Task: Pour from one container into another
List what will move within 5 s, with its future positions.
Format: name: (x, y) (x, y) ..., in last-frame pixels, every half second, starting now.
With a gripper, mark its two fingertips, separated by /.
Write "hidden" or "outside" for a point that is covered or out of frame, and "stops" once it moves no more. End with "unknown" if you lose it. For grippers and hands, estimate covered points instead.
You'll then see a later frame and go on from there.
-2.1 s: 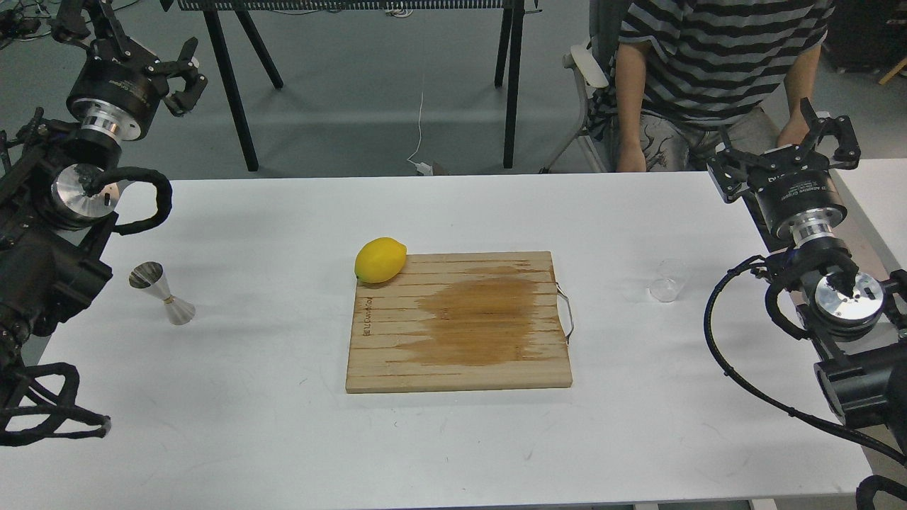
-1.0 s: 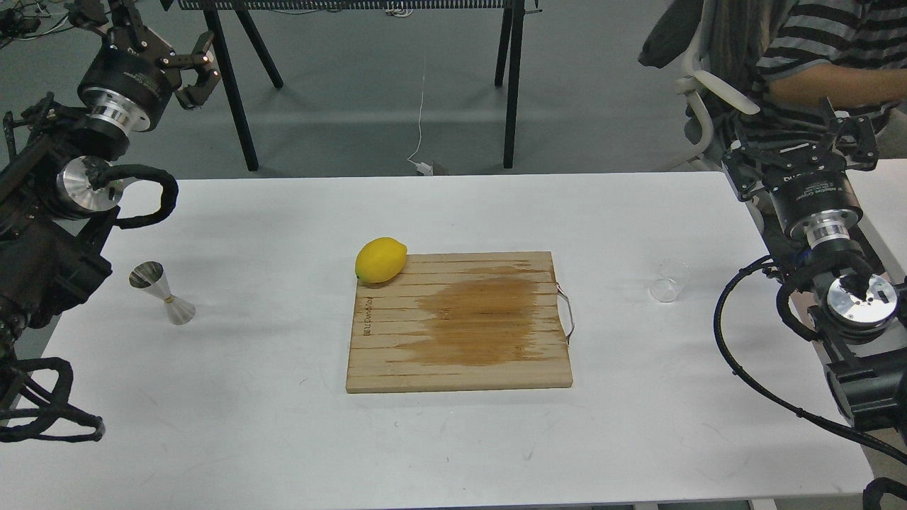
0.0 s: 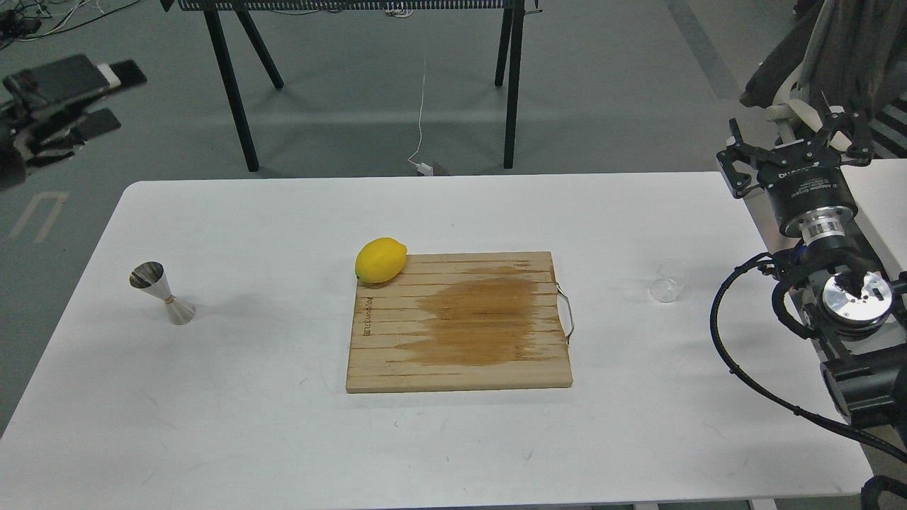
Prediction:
steel jigger: (162, 293) (162, 293) (162, 293) (162, 293) (162, 293) (162, 293) (162, 293) (161, 293) (159, 292) (151, 292) (152, 258)
robot's left gripper: (135, 76)/(109, 116) (120, 222)/(64, 229) (143, 281)/(88, 283) (175, 306)/(122, 311) (188, 307)/(136, 316) (192, 310)/(139, 322) (176, 297)/(122, 309) (186, 287)/(135, 298) (165, 292)/(157, 294) (162, 292)/(161, 292) (162, 258)/(161, 258)
robot's right gripper: (818, 94)/(739, 117) (819, 89)/(740, 113) (800, 97)/(723, 122) (801, 97)/(725, 123) (798, 100)/(722, 126) (791, 101)/(717, 128) (793, 99)/(718, 127) (801, 98)/(725, 125) stops

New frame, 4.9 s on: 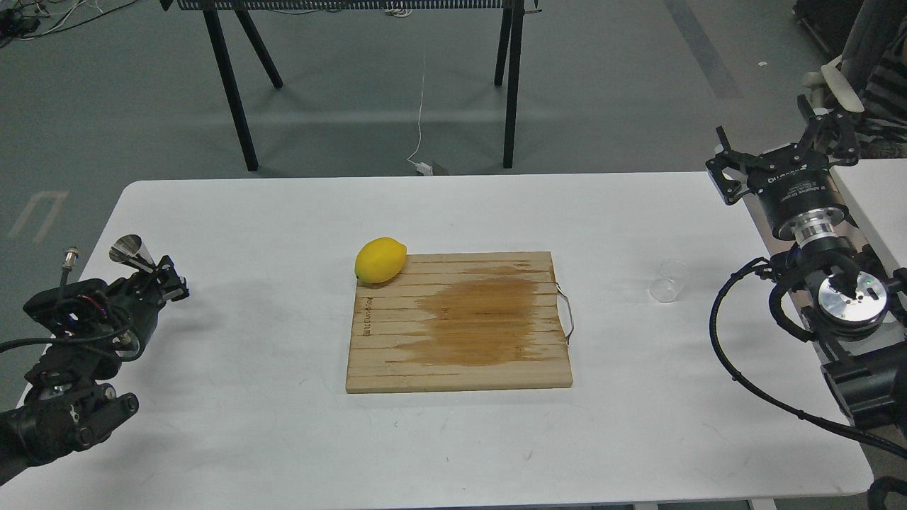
steel jigger: (149, 266) (178, 190) (225, 126) (435, 171) (535, 251) (494, 247) (499, 273) (491, 286) (481, 293) (472, 300) (472, 300)
robot's left gripper: (163, 266)/(162, 266) (163, 165)/(161, 165) (260, 123)/(259, 122) (452, 176)/(450, 174) (540, 253)/(539, 252) (503, 249)/(502, 248) (510, 284)/(509, 283) (503, 292)/(500, 289) (499, 303)/(484, 288) (505, 315)/(473, 284) (508, 318)/(471, 282)
robot's right gripper: (801, 97)/(725, 125) (803, 90)/(726, 118) (818, 87)/(740, 116) (845, 95)/(766, 122) (844, 99)/(765, 126) (858, 86)/(777, 113) (858, 86)/(778, 113) (858, 80)/(777, 108) (856, 80)/(775, 108) (855, 75)/(774, 104) (857, 73)/(775, 102)

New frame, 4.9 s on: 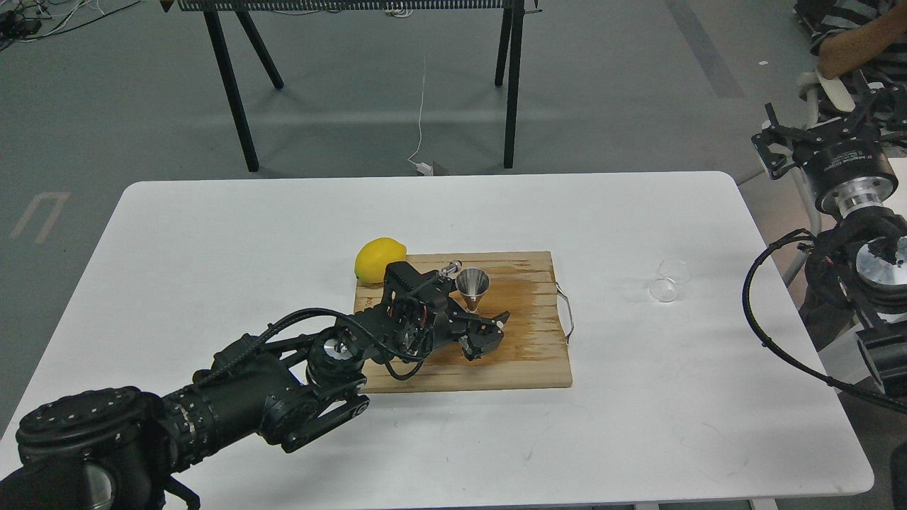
robot's left gripper: (507, 318)/(471, 283) (515, 316)/(478, 279) (526, 324)/(488, 285) (492, 309)/(453, 272) (431, 303)/(392, 268) (330, 189)/(287, 194) (199, 72)/(221, 128) (143, 63)/(190, 118) (149, 33)/(197, 91) (153, 27)/(201, 86) (149, 10)/(199, 71)
robot's right gripper: (856, 73)/(775, 101) (857, 72)/(776, 101) (863, 71)/(780, 100) (861, 70)/(779, 100) (868, 69)/(785, 98) (862, 62)/(779, 94) (843, 81)/(767, 118) (864, 142)/(783, 175) (869, 282)/(788, 290) (760, 312)/(694, 313) (745, 306)/(680, 307)

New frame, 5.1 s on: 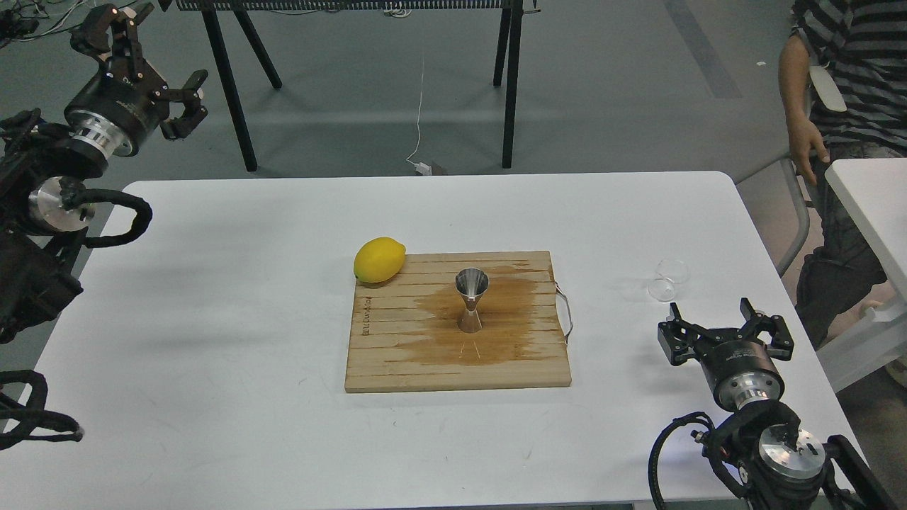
small clear glass beaker: (667, 282) (667, 282) (667, 282) (667, 282) (667, 282) (667, 282) (667, 282) (668, 282) (673, 279) (668, 277) (643, 243)
robot's left gripper: (149, 9)/(199, 70) (147, 9)/(198, 70) (146, 9)/(196, 70) (147, 9)/(197, 70) (146, 7)/(197, 68) (142, 5)/(193, 67) (142, 5)/(193, 67) (138, 7)/(189, 68) (132, 6)/(183, 67) stops
robot's right gripper: (744, 301)/(679, 304) (722, 304)/(660, 309) (724, 307)/(662, 312) (726, 302)/(664, 307) (728, 307)/(666, 312) (726, 293)/(667, 299) (717, 284)/(660, 289) (706, 272)/(651, 279) (694, 265)/(658, 271) (680, 264)/(658, 268) (661, 233)/(639, 238)

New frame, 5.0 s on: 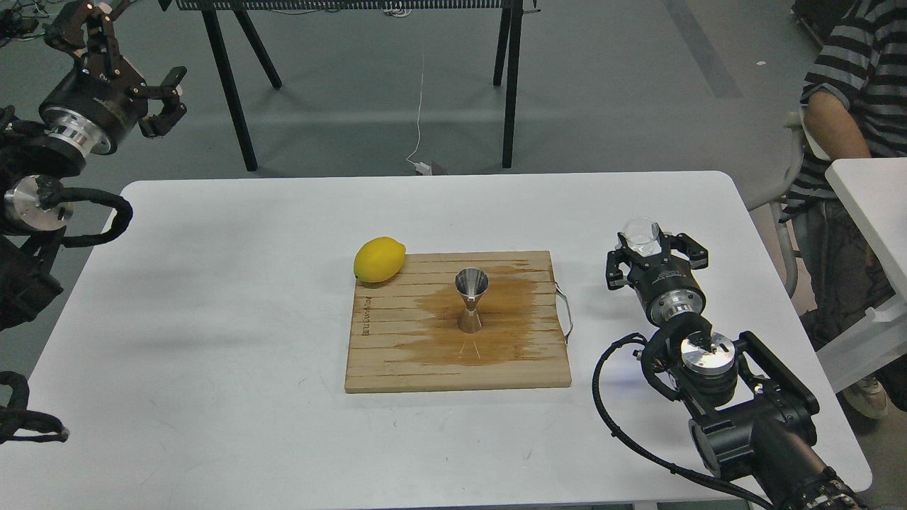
small clear glass beaker: (641, 239) (570, 211) (519, 229) (505, 239) (491, 248) (485, 256) stops
robot's left gripper: (125, 4)/(177, 67) (122, 2)/(175, 64) outside/(170, 61) outside/(170, 60) outside/(171, 62) outside/(169, 62) outside/(170, 62) outside/(155, 58) stops
robot's right gripper: (654, 228)/(631, 233) (574, 193)/(552, 205) (523, 210)/(503, 226) (503, 222)/(485, 241) (497, 229)/(483, 250) (491, 235)/(479, 257) (493, 242)/(483, 264) (487, 236)/(478, 259) stops

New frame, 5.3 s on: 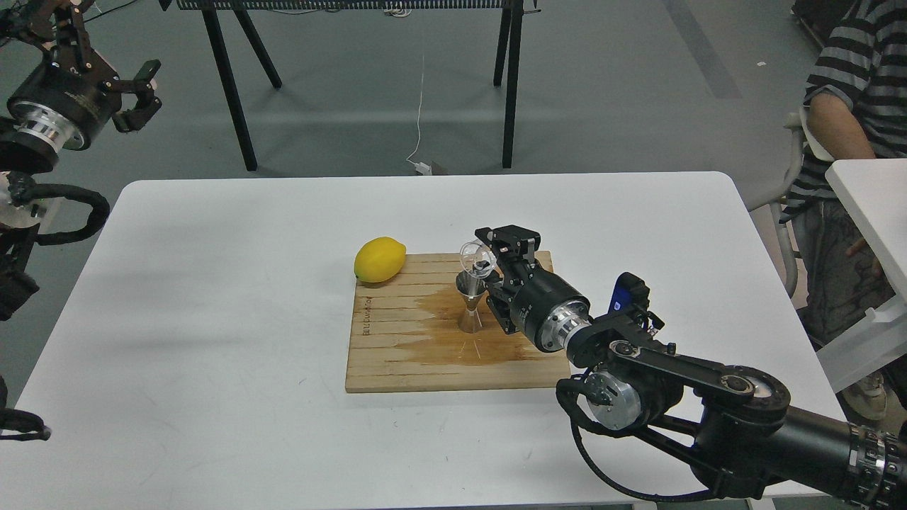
robot's right gripper: (478, 234)/(475, 257) (483, 234)/(482, 256) (484, 232)/(485, 253) (487, 224)/(489, 245) (473, 232)/(477, 251) (469, 227)/(473, 246) (470, 230)/(475, 249) stops

